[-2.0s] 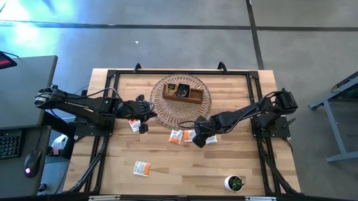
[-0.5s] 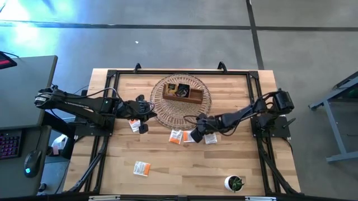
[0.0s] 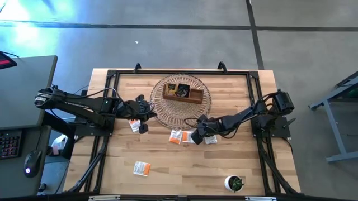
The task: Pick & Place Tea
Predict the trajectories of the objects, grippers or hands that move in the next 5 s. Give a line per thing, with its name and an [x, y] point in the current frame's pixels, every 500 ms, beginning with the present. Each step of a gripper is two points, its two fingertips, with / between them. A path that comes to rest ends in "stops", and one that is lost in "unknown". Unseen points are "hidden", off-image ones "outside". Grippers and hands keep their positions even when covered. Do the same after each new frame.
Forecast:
robot's left gripper: [157, 115]/[157, 115] [157, 115]/[157, 115] [157, 118]/[157, 118] [163, 123]/[163, 124] [176, 129]/[176, 135] [181, 132]/[181, 138] [183, 133]/[183, 137] [183, 135]/[183, 135] [185, 135]/[185, 135] stops
robot's right gripper: [196, 133]/[196, 133] [190, 132]/[190, 132] [187, 131]/[187, 131] [186, 131]/[186, 131] [186, 131]/[186, 131] [186, 129]/[186, 129] [185, 129]/[185, 129] [185, 132]/[186, 131] [189, 137]/[190, 132] stops

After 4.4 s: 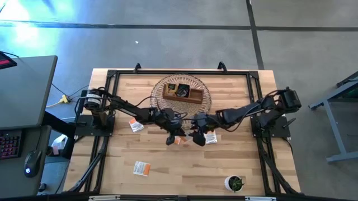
orange and white tea packet: [186, 136] [187, 135] [188, 135] [190, 134] [196, 103] hidden hidden hidden hidden hidden hidden
robot's left gripper: [186, 136]/[186, 136] [187, 134]/[187, 134] [187, 134]/[187, 135] [179, 134]/[179, 139] [166, 132]/[166, 137] [162, 121]/[162, 127] [161, 120]/[161, 126] [161, 120]/[161, 126] [161, 120]/[161, 126] [161, 120]/[161, 126] [156, 119]/[157, 124]
robot's right gripper: [189, 135]/[191, 130] [190, 136]/[191, 133] [191, 133]/[191, 133] [194, 133]/[194, 132] [197, 106]/[197, 106] [198, 90]/[198, 90] [199, 92]/[199, 92] [199, 88]/[199, 85] [199, 88]/[199, 85] [195, 93]/[195, 93] [194, 125]/[194, 123]

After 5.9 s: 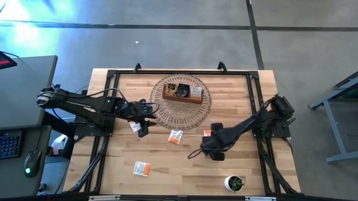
orange and white tea packet: [210, 137] [211, 138] [189, 135] [176, 136] [169, 143] [169, 142] [167, 141] [164, 132] [164, 129] stops
robot's left gripper: [156, 118]/[157, 124] [156, 118]/[157, 124] [156, 120]/[156, 125] [156, 121]/[156, 126] [170, 133]/[169, 138] [168, 138]/[167, 142] [166, 138]/[166, 139] [168, 128]/[168, 128] stops
robot's right gripper: [215, 143]/[214, 137] [216, 140]/[216, 139] [196, 136]/[196, 136] [183, 135]/[183, 135] [174, 140]/[174, 140] [174, 138]/[174, 138] [174, 139]/[173, 138] [178, 137]/[178, 135] [178, 134]/[178, 131] [174, 130]/[174, 123] [174, 130]/[175, 126]

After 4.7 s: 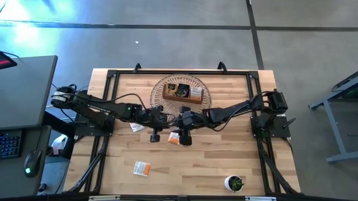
orange and white tea packet: [165, 129] [167, 129] [170, 130] hidden hidden hidden hidden hidden [192, 114] [191, 114] [189, 115]
robot's left gripper: [170, 128]/[170, 128] [170, 127]/[170, 127] [170, 126]/[170, 128] [161, 120]/[161, 125] [150, 107]/[151, 112] [148, 104]/[150, 109] [147, 102]/[149, 106] [147, 102]/[149, 106] [146, 102]/[148, 107] [147, 105]/[149, 110] [145, 108]/[147, 113]
robot's right gripper: [172, 131]/[173, 125] [176, 126]/[176, 125] [176, 130]/[176, 129] [190, 111]/[190, 111] [201, 92]/[201, 92] [202, 98]/[202, 98] [202, 92]/[202, 91] [197, 90]/[196, 86] [189, 94]/[189, 94] [192, 94]/[192, 94] [191, 117]/[191, 114]

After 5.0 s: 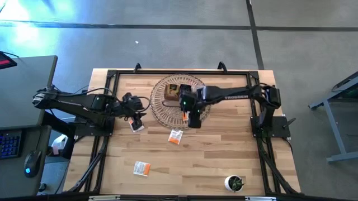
orange and white tea packet: [189, 115] [189, 115] [189, 115] [189, 115] [189, 115] [189, 115] [190, 115] [187, 116] hidden hidden [193, 99]
robot's left gripper: [145, 108]/[147, 113] [134, 119]/[136, 123] [140, 127]/[141, 130] [153, 130]/[154, 133] [168, 118]/[170, 121] [178, 115]/[180, 119] [180, 115]/[182, 119] [181, 115]/[183, 119] [177, 114]/[179, 118] [174, 108]/[176, 113] [174, 110]/[176, 115]
robot's right gripper: [191, 117]/[191, 114] [190, 131]/[191, 127] [180, 137]/[181, 132] [185, 127]/[186, 123] [197, 115]/[199, 111] [195, 112]/[198, 110] [193, 114]/[196, 111] [188, 113]/[189, 112] [194, 113]/[194, 113] [195, 95]/[195, 95] [195, 94]/[195, 94]

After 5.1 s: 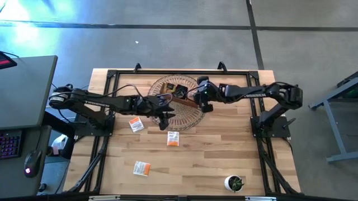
orange and white tea packet: [136, 124] [136, 124] [136, 124] [136, 124] [136, 124] [136, 124] [140, 128] [144, 132] [148, 133] [152, 132] [156, 132]
robot's left gripper: [174, 110]/[176, 115] [174, 110]/[176, 115] [169, 102]/[172, 107] [145, 99]/[148, 103] [135, 118]/[137, 121] [129, 115]/[132, 117] [132, 123]/[136, 125] [144, 135]/[147, 136] [147, 128]/[147, 133] [145, 132]/[145, 136] [152, 136]/[156, 138]
robot's right gripper: [195, 94]/[195, 94] [196, 93]/[195, 90] [195, 89]/[195, 85] [188, 103]/[188, 100] [175, 130]/[175, 130] [161, 140]/[161, 139] stops

